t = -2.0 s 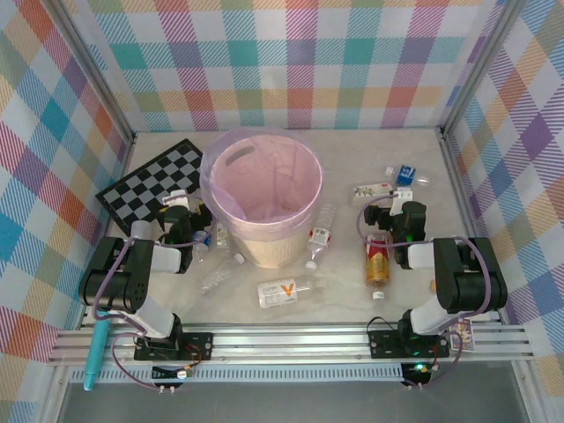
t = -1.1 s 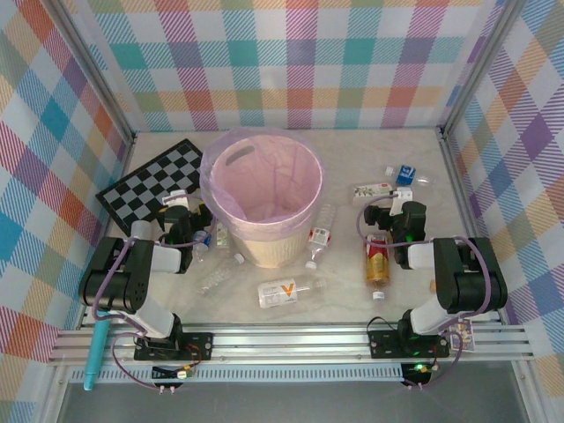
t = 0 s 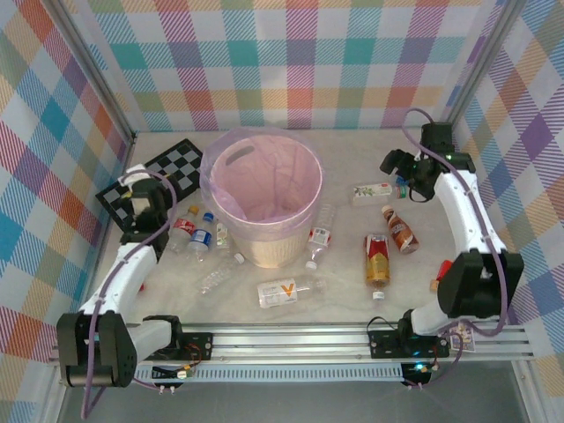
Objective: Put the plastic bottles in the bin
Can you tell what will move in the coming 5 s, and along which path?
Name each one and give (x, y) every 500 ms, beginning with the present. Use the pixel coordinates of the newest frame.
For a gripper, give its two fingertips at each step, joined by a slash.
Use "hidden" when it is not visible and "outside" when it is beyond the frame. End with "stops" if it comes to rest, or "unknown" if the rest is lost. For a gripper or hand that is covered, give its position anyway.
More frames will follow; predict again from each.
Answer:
cream bin with pink liner: (263, 196) (263, 196) (266, 198) (269, 200) (272, 202) (278, 196) (284, 191) (290, 182) (294, 178) (298, 177) (300, 175)
brown coffee bottle: (400, 230) (400, 230) (402, 224) (403, 217) (405, 211) (349, 193) (293, 175) hidden hidden hidden hidden
clear bottle with red and white label: (321, 234) (321, 234) (323, 235) (324, 236) (326, 237) (331, 237) (336, 237) (341, 238) stops
robot's left gripper: (133, 194)/(165, 179) (139, 157)/(169, 142) (202, 184)/(225, 175) (212, 196)/(226, 188) (222, 188)/(231, 183) (230, 178)/(237, 175) (237, 172)/(243, 169) (242, 166)/(246, 164) (246, 160)/(249, 159) (250, 153)/(259, 150) (247, 152)/(268, 146)
robot's right gripper: (389, 168)/(417, 185) (394, 184)/(415, 204) (388, 223)/(417, 234) (388, 231)/(409, 239) (394, 213)/(411, 221) (352, 154)/(371, 156) (284, 169)/(303, 164) (282, 204)/(304, 196) (271, 179)/(303, 169) (374, 162)/(411, 170) (363, 260)/(393, 272)

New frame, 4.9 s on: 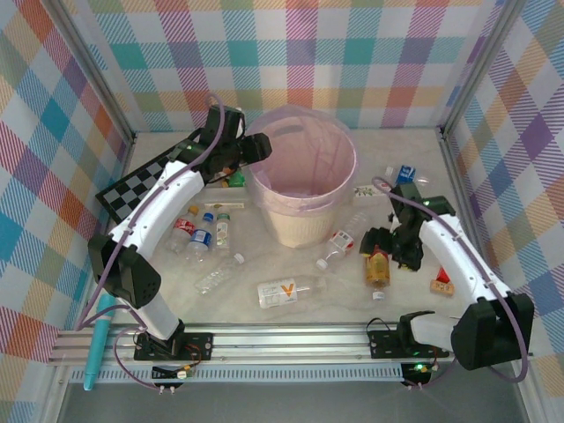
red and gold bottle: (377, 264) (375, 263) (385, 218) (371, 158) (322, 145) (306, 167) (298, 183) (301, 190) stops
clear bottle with orange V label: (290, 291) (290, 291) (290, 291) (290, 291) (290, 291) (290, 291) (290, 291) (290, 291) (290, 290) (290, 290) (285, 279)
robot's left gripper: (248, 153)/(267, 147) (230, 142)/(262, 135) (195, 195)/(228, 187) (202, 219)/(229, 210) (215, 231)/(244, 229) (229, 244)/(255, 249) (240, 250)/(269, 262) (262, 264)/(287, 286) (270, 275)/(291, 301) (273, 284)/(288, 307) (273, 282)/(285, 298)
robot's right gripper: (367, 254)/(397, 265) (361, 264)/(385, 274) (367, 240)/(385, 247) (385, 145)/(406, 148) (308, 150)/(325, 149) (299, 182)/(315, 179) (290, 202)/(318, 195) (296, 170)/(328, 164) (335, 186)/(367, 185) (353, 193)/(387, 196) (353, 193)/(387, 198)

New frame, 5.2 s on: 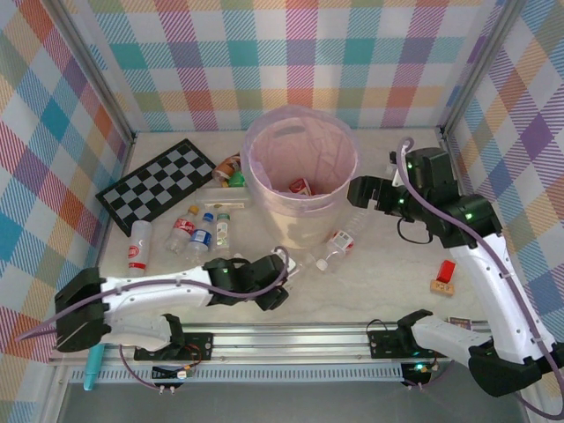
clear bottle with orange V label: (283, 276) (230, 245) (217, 193) (247, 133) (289, 133) (306, 151) (313, 168) (319, 184) (321, 189) stops
robot's left gripper: (267, 278)/(281, 292) (213, 265)/(232, 268) (177, 200)/(199, 200) (224, 140)/(244, 145) (280, 138)/(297, 146) (289, 168)/(304, 177) (293, 183)/(306, 194) (289, 179)/(314, 200) (280, 151)/(310, 171) (215, 168)/(253, 178) (203, 227)/(234, 224)
robot's right gripper: (353, 189)/(387, 195) (356, 179)/(388, 188) (372, 185)/(402, 198) (380, 209)/(407, 227) (377, 213)/(402, 230) (377, 214)/(403, 231) (381, 216)/(407, 235) (381, 220)/(405, 240) (363, 222)/(383, 244) (347, 222)/(368, 242) (347, 221)/(365, 238)

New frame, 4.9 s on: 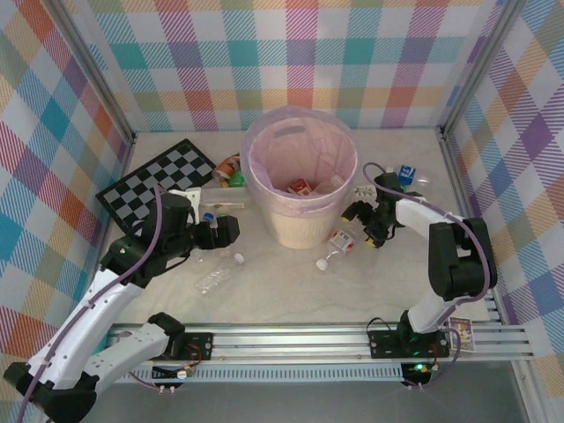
clear bottle with red and white label: (343, 240) (352, 240) (381, 222) (401, 177) (354, 140) (319, 157) (299, 181) (295, 182) (297, 178) stops
robot's left gripper: (202, 226)/(234, 224) (208, 232)/(238, 228) (211, 237)/(241, 233) (213, 239)/(242, 235) (225, 239)/(251, 235) (222, 241)/(249, 238) stops
robot's right gripper: (346, 220)/(365, 239) (354, 223)/(369, 235) (396, 196)/(412, 208) (417, 144)/(436, 155) (370, 106)/(384, 112) (303, 131)/(321, 129) (285, 173)/(305, 164) (281, 187)/(308, 175) (285, 151)/(317, 139) (385, 110)/(421, 120) (425, 145)/(441, 172)

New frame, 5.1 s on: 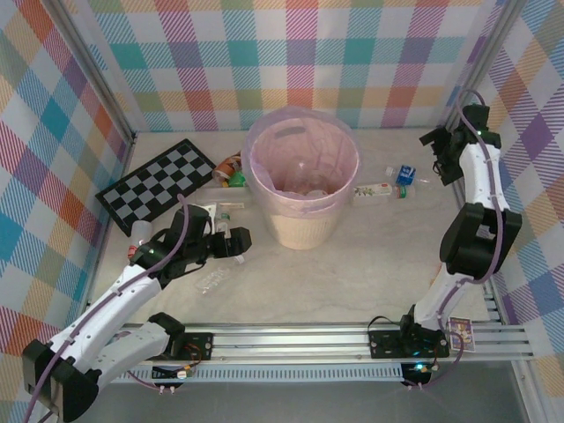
blue-label bottle with white cap: (408, 176) (408, 176) (408, 175) (413, 164) (418, 153) (407, 139) (371, 119) (317, 158) (302, 174) (298, 181) (296, 184)
robot's left gripper: (220, 241)/(247, 237) (219, 242)/(247, 237) (219, 244)/(247, 239) (220, 242)/(248, 238) (223, 238)/(251, 234) (224, 235)/(252, 232) (224, 232)/(251, 229) (213, 230)/(240, 225) (211, 237)/(239, 232) stops
robot's right gripper: (424, 146)/(439, 174) (419, 160)/(429, 187) (417, 168)/(424, 192) (418, 171)/(422, 190) (425, 157)/(428, 175) (434, 128)/(437, 147) (389, 95)/(398, 110) (306, 142)/(323, 143) (289, 180)/(306, 176) (281, 188)/(311, 180) (275, 156)/(307, 148)

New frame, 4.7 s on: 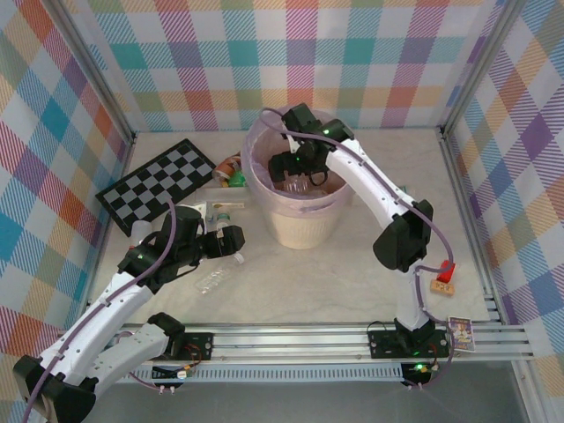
floral-label bottle with green cap: (378, 193) (378, 193) (378, 193) (378, 193) (378, 193) (378, 193) (380, 194) (397, 172) (405, 128) (320, 149) (302, 172)
robot's right gripper: (278, 175)/(308, 167) (288, 134)/(323, 127) (404, 133)/(430, 155) (413, 170)/(423, 196) (395, 182)/(403, 207) (392, 182)/(397, 201) (395, 185)/(398, 197) (414, 155)/(420, 165) (422, 99)/(431, 109) (316, 118)/(328, 118) (291, 160)/(302, 156)

